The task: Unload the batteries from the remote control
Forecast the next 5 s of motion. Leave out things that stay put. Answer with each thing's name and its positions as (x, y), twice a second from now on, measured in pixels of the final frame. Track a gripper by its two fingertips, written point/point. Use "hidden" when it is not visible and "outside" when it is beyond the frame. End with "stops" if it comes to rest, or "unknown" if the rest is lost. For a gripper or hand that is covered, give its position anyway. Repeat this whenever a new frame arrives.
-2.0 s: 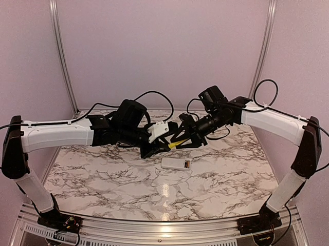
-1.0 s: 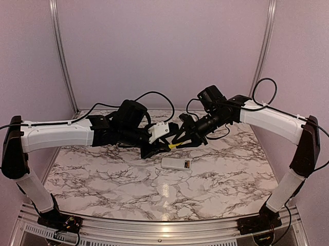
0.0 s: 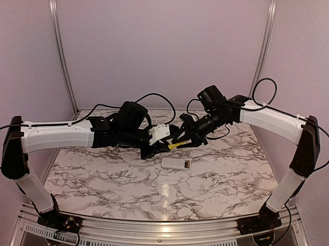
yellow-handled screwdriver: (174, 146) (174, 146) (173, 144) (173, 142) (185, 141) (195, 146) (203, 149) stops
robot's left gripper: (169, 146)/(169, 151) (168, 147)/(169, 151) (168, 146)/(168, 150) (160, 135)/(165, 159) (158, 138)/(161, 162) (162, 150)/(162, 168) (166, 154)/(167, 170) (166, 155)/(167, 170) (166, 158)/(167, 169) (167, 160)/(168, 170) (168, 161)/(169, 171)
robot's right gripper: (172, 142)/(177, 146) (173, 143)/(177, 146) (173, 142)/(175, 145) (174, 139)/(176, 141) (186, 137)/(189, 139) (196, 143)/(199, 144) (206, 145)/(209, 146) stops

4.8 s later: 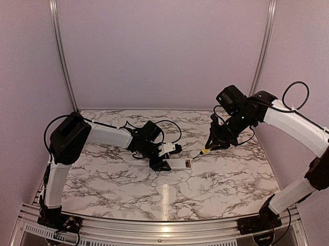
yellow-handled screwdriver: (204, 151) (202, 151) (198, 156) (195, 161) (193, 162) (191, 161) stops
white remote control: (177, 164) (173, 172) (172, 175) stops
black and gold battery: (187, 163) (183, 171) (182, 174) stops
black and gold battery: (189, 163) (186, 171) (184, 173) stops
robot's left gripper: (168, 161)/(169, 171) (164, 168)/(165, 178) (161, 173)/(164, 184) stops
robot's right gripper: (206, 147)/(210, 148) (204, 146)/(207, 147) (199, 154)/(202, 155) (195, 159)/(198, 160) (192, 158)/(195, 159) (192, 158)/(195, 159) (190, 159)/(193, 159) (188, 159)/(191, 159) (186, 160)/(190, 160) (187, 161)/(190, 161) (190, 162)/(193, 162)

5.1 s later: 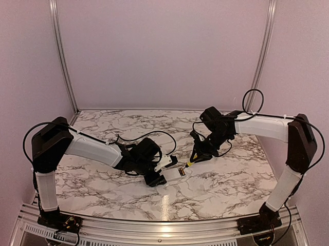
black and gold battery: (183, 172) (183, 172) (182, 171) (181, 171) (181, 171) (181, 171) (180, 170) (179, 169) (177, 167) (177, 167) (180, 167)
robot's left gripper: (160, 172)/(165, 182) (160, 172)/(165, 182) (160, 172)/(164, 182) (159, 172)/(164, 182) (159, 173)/(163, 182) (159, 173)/(163, 183) (159, 173)/(163, 183) (158, 172)/(163, 182) (155, 168)/(160, 179) (155, 167)/(160, 178) (159, 169)/(163, 179)

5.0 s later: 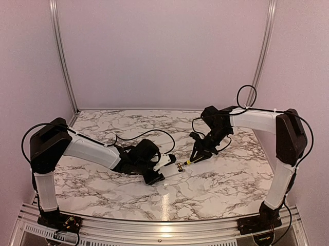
yellow-handled screwdriver: (189, 161) (192, 164) (196, 169) (197, 168) (190, 152) (188, 154) (187, 152) (192, 143) (192, 146) stops
white remote control: (170, 170) (173, 171) (173, 171) (171, 167) (168, 154) (167, 151) (165, 150) (164, 151) (166, 149) (165, 146) (165, 144)
black and gold battery: (180, 170) (183, 171) (184, 171) (182, 167) (178, 152) (177, 150) (176, 149) (175, 150) (177, 148) (177, 147) (163, 167)
black and gold battery: (180, 167) (183, 168) (183, 168) (181, 163) (178, 149) (176, 146) (175, 144) (175, 145) (177, 143) (177, 140) (177, 138)
robot's left gripper: (159, 169)/(163, 179) (161, 170)/(166, 180) (161, 170)/(166, 180) (158, 166)/(163, 176) (156, 151)/(161, 163) (152, 150)/(157, 162) (151, 147)/(156, 160) (152, 147)/(157, 160) (153, 146)/(158, 159) (152, 145)/(157, 158) (152, 141)/(158, 154)
robot's right gripper: (191, 161)/(193, 162) (194, 164)/(196, 164) (198, 168)/(201, 168) (201, 168)/(203, 169) (191, 151)/(193, 152) (189, 152)/(190, 153) (189, 155)/(190, 156) (194, 144)/(195, 145) (194, 147)/(195, 148) stops

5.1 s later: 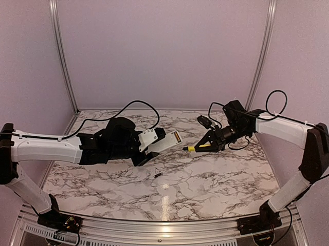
yellow-handled screwdriver: (193, 148) (196, 144) (195, 138) (190, 146) (184, 150) (181, 152) (181, 152) (180, 154) (178, 160) (176, 164) (176, 166)
white remote control: (166, 143) (163, 151) (163, 156) (161, 160) (161, 160) (161, 160) (161, 160) (160, 162) (158, 167) (157, 171) (157, 172)
black and gold battery: (177, 137) (174, 145) (173, 152) (170, 156) (170, 156) (170, 156) (170, 156) (169, 158) (168, 164) (167, 168) (166, 168)
robot's left gripper: (152, 141)/(158, 154) (149, 152)/(155, 164) (150, 155)/(157, 166) (148, 159)/(155, 170) (148, 160)/(155, 170) (149, 160)/(156, 170) (149, 160)/(156, 170) (148, 161)/(155, 171) (147, 165)/(153, 175) (146, 168)/(153, 179) (146, 170)/(152, 180)
robot's right gripper: (196, 148)/(196, 150) (199, 146)/(200, 147) (197, 139)/(199, 139) (193, 146)/(195, 146) (184, 153)/(187, 152) (183, 153)/(186, 152) (183, 152)/(186, 152) (182, 153)/(185, 153) (179, 160)/(182, 159) (178, 164)/(181, 163) (177, 166)/(180, 165)

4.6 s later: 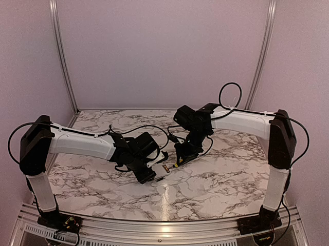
yellow-handled screwdriver: (176, 165) (176, 166) (176, 167) (177, 169) (178, 172) (179, 174) (178, 171) (178, 169) (179, 171) (181, 172) (182, 172)
black and gold battery: (167, 168) (166, 168) (166, 169) (165, 169) (165, 170) (164, 170) (163, 170) (163, 170) (164, 171) (164, 175) (162, 182)
robot's right gripper: (178, 165)/(181, 164) (177, 166)/(180, 165) (178, 168)/(181, 167) (179, 175)/(181, 174) (179, 175)/(181, 175) (179, 177)/(181, 177) (178, 174)/(180, 175) (178, 171)/(180, 171) (179, 172)/(180, 173) (182, 175)/(184, 175) (184, 175)/(186, 175)

